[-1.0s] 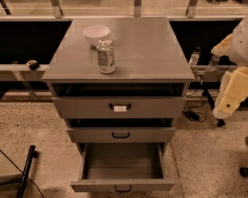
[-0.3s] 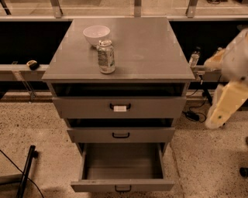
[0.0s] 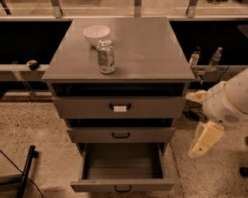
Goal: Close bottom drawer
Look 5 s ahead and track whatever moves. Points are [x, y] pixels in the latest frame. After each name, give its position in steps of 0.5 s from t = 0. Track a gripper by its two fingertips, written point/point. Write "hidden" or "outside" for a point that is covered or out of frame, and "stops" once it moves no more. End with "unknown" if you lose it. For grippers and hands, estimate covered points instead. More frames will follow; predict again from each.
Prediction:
robot gripper: [187, 97]/[191, 155] [183, 100]/[186, 157] [171, 120]/[170, 171] [164, 130]/[163, 180] [163, 135]/[158, 179] [161, 145]/[154, 186] [158, 151]/[150, 192] [154, 154]/[145, 194] [149, 160]/[140, 196] [148, 166]/[142, 191] [146, 173]/[143, 185]

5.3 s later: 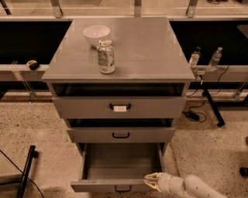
gray drawer with black handle: [122, 168] [122, 168] [122, 168] [122, 168] [122, 167] [122, 166] [122, 163] [122, 160] [122, 155] [122, 151] [122, 148]
robot gripper: [145, 177]/[144, 181] [144, 178]/[144, 181] [144, 181]/[144, 183] [144, 186]/[143, 189] [143, 186]/[142, 189] [141, 184]/[141, 186] [140, 179]/[140, 182] [139, 174]/[138, 177] [136, 166]/[136, 168] [136, 159]/[135, 162] [137, 155]/[136, 157]

